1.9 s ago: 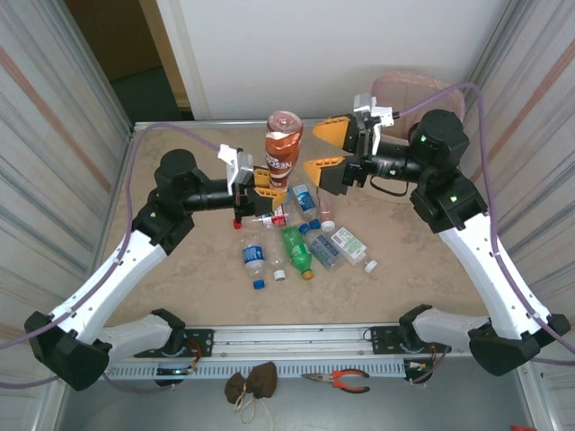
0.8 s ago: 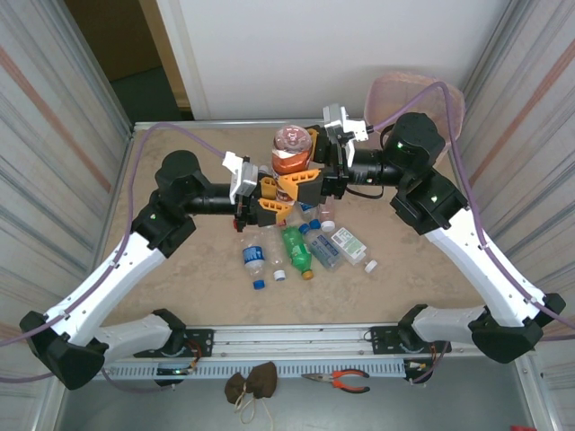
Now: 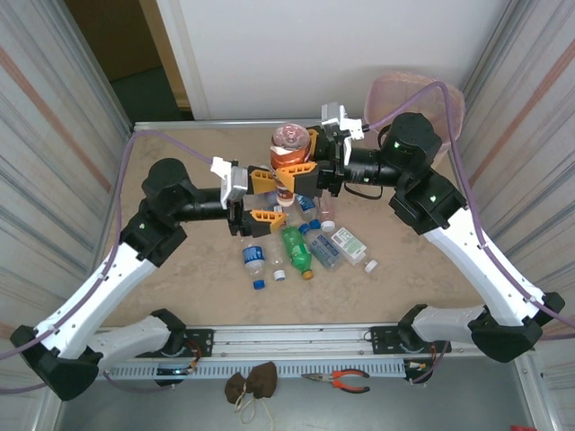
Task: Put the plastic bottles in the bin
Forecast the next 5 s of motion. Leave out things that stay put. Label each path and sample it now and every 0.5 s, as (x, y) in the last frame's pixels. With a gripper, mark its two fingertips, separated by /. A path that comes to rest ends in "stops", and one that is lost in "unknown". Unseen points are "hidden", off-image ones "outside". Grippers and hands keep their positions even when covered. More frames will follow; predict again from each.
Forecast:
brown coffee bottle: (289, 161) (358, 101) (403, 91) (409, 113) hidden hidden hidden (392, 134) stops
robot's left gripper: (284, 187)/(285, 216) (271, 193)/(277, 223) (266, 196)/(273, 225) (263, 197)/(271, 226) (261, 196)/(270, 223) (258, 196)/(269, 223) (251, 193)/(264, 218) (253, 194)/(266, 215) (250, 189)/(265, 204) (237, 187)/(254, 194) (241, 185)/(261, 192)
robot's right gripper: (280, 169)/(283, 146) (335, 107)/(349, 93) (404, 68)/(421, 70) (404, 95)/(418, 100) (388, 133)/(401, 139) (380, 144)/(398, 152) (377, 142)/(399, 152) (389, 113)/(413, 124) (397, 103)/(425, 113) (402, 120)/(432, 128) (406, 128)/(438, 135)

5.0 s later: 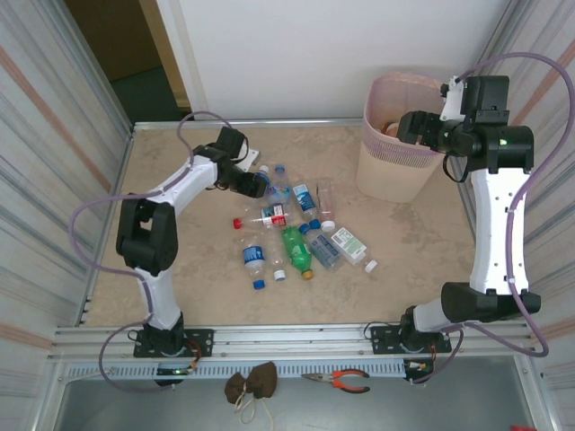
blue-label bottle with white cap: (256, 185) (258, 184) (259, 184) (258, 184) (250, 164) (247, 144) (262, 149) (272, 161) (275, 164) (277, 163) (280, 157)
robot's left gripper: (241, 185)/(261, 192) (243, 192)/(263, 199) (245, 194)/(264, 200) (247, 195)/(262, 200) (238, 180)/(252, 184) (245, 155)/(258, 161) (260, 148)/(267, 165) (280, 165)/(283, 188) (282, 167)/(284, 190) (282, 168)/(284, 192) (276, 162)/(282, 197)
robot's right gripper: (406, 128)/(438, 135) (404, 130)/(437, 136) (402, 135)/(435, 140) (398, 134)/(431, 139) (397, 129)/(429, 134) (377, 128)/(401, 131) (328, 133)/(345, 117) (292, 167)/(300, 130) (267, 177)/(271, 142) (267, 173)/(269, 145) (268, 168)/(271, 144)

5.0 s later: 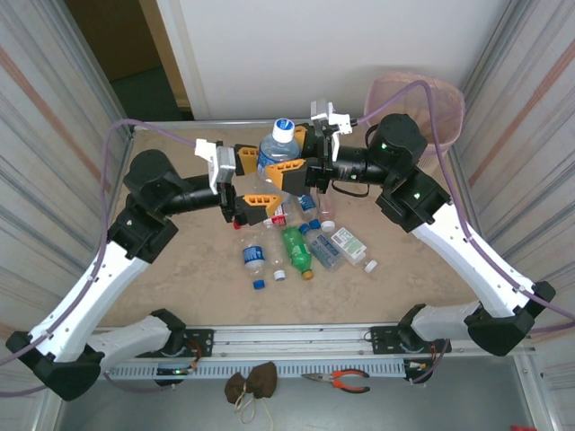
blue-label bottle with white cap: (278, 159) (311, 123) (393, 84) (424, 100) (421, 130) (415, 133) (410, 134) (412, 135) (414, 135) hidden hidden
robot's left gripper: (274, 162)/(280, 198) (262, 164)/(273, 199) (260, 166)/(273, 199) (262, 171)/(275, 201) (263, 174)/(276, 203) (260, 172)/(274, 200) (258, 171)/(273, 198) (252, 172)/(270, 195) (244, 190)/(267, 196) (237, 227)/(261, 226) (239, 282)/(260, 280)
robot's right gripper: (268, 167)/(272, 143) (311, 114)/(326, 99) (394, 74)/(413, 76) (419, 94)/(438, 101) (406, 134)/(425, 141) (399, 143)/(420, 152) (397, 135)/(423, 146) (409, 112)/(439, 123) (417, 105)/(450, 116) (406, 119)/(440, 127) (391, 136)/(422, 144)

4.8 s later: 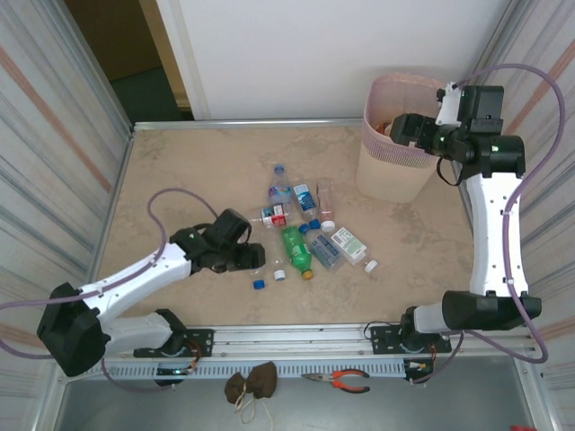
Pepsi bottle with blue cap: (254, 260) (254, 260) (254, 260) (254, 251) (254, 229) (254, 207) (272, 211) (293, 214) (312, 214) (345, 166) (379, 117)
robot's left gripper: (238, 262)/(260, 259) (245, 289)/(265, 286) (252, 288)/(265, 285) (253, 287)/(263, 286) (247, 276)/(256, 275) (256, 242)/(262, 246) (293, 220)/(297, 230) (309, 236)/(308, 248) (309, 240)/(308, 252) (307, 223)/(307, 255) (293, 217)/(299, 249)
robot's right gripper: (397, 129)/(431, 137) (382, 137)/(413, 144) (375, 139)/(406, 144) (376, 139)/(407, 143) (376, 142)/(407, 146) (362, 146)/(382, 147) (321, 182)/(331, 154) (318, 238)/(309, 193) (311, 233)/(304, 202) (312, 223)/(308, 193) (346, 134)/(359, 116)

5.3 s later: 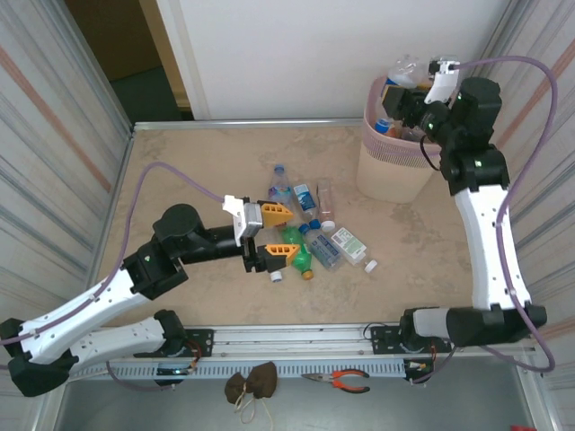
Pepsi bottle with blue cap: (396, 92) (412, 96) (406, 104) (402, 121) (398, 128) (398, 132) stops
robot's left gripper: (293, 218)/(299, 248) (290, 223)/(296, 251) (287, 225)/(294, 251) (281, 221)/(290, 246) (279, 218)/(289, 243) (273, 217)/(284, 240) (277, 213)/(292, 231) (251, 207)/(268, 215) (235, 201)/(247, 215) (234, 200)/(241, 218) (236, 211)/(240, 229)
robot's right gripper: (389, 88)/(406, 87) (416, 82)/(422, 97) (411, 100)/(410, 115) (405, 113)/(399, 134) (411, 108)/(403, 139) (423, 96)/(419, 128) (420, 83)/(436, 105) (419, 103)/(447, 114) (423, 121)/(453, 130) stops

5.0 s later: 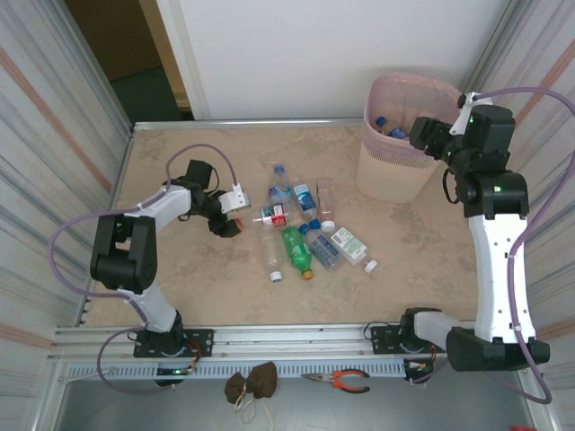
red-label bottle with red cap: (267, 216) (267, 216) (267, 216) (268, 213) (270, 182) (280, 153) (303, 155) (320, 163) (323, 163) (323, 160) (333, 145)
robot's left gripper: (236, 210)/(240, 229) (241, 221)/(244, 235) (242, 224)/(243, 233) (241, 217)/(242, 225) (245, 193)/(248, 202) (266, 176)/(271, 185) (295, 184)/(296, 196) (312, 189)/(312, 202) (315, 190)/(314, 203) (314, 183)/(315, 206) (296, 179)/(301, 213)
robot's right gripper: (422, 124)/(451, 132) (420, 126)/(449, 134) (419, 128)/(448, 136) (421, 128)/(451, 136) (407, 131)/(436, 135) (373, 137)/(391, 130) (331, 174)/(343, 141) (315, 182)/(321, 147) (314, 180)/(318, 152) (314, 175)/(318, 152) (332, 147)/(343, 129)

